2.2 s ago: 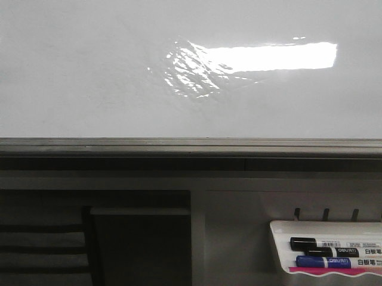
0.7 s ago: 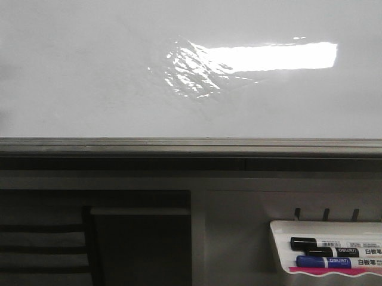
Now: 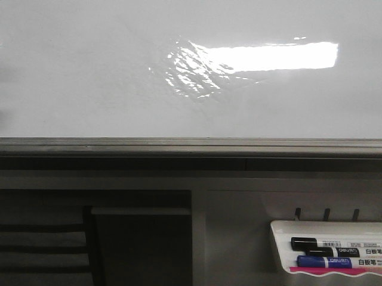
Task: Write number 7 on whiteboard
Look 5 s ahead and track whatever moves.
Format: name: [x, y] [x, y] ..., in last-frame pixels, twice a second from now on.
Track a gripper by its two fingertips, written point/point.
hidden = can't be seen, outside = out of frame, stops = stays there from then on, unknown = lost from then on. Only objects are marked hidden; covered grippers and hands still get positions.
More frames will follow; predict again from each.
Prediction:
black whiteboard marker with taped red magnet: hidden hidden hidden [191, 68] [191, 68] [192, 68] [192, 68] [193, 67] [256, 35] [269, 25] [266, 22]
left gripper: outside outside outside [151, 110]/[148, 95] [152, 109]/[149, 94] [153, 107]/[150, 92] [153, 106]/[151, 91] [154, 103]/[152, 89] outside outside outside
right gripper: outside outside outside outside outside outside [213, 58]/[221, 50] [215, 56]/[223, 49] [275, 20]/[282, 17] [285, 9]/[295, 9] [280, 6]/[293, 10]

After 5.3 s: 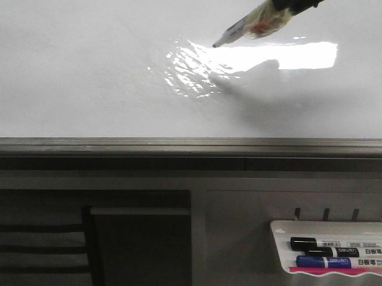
black whiteboard marker with taped red magnet: [264, 20] [277, 43] [308, 64] [299, 73] [282, 35] [288, 39] [288, 40] [285, 39] [284, 38] [26, 16] [1, 33]
left gripper: outside outside outside outside [164, 87]/[160, 72] [233, 92]/[227, 72] [258, 98]/[250, 66] [253, 96]/[246, 64] [247, 89]/[242, 67] [7, 46]/[4, 30] outside
right gripper: [277, 5]/[291, 10] [284, 29]/[300, 34] [316, 48]/[331, 52] [314, 55]/[327, 55] [309, 14]/[316, 9] [315, 20]/[320, 13] [316, 21]/[321, 12] [317, 20]/[316, 7] [319, 19]/[310, 1] outside outside

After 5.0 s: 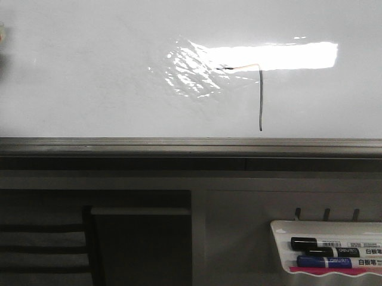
black whiteboard marker with taped red magnet: [1, 33] [2, 40] [4, 47] [5, 51] stops

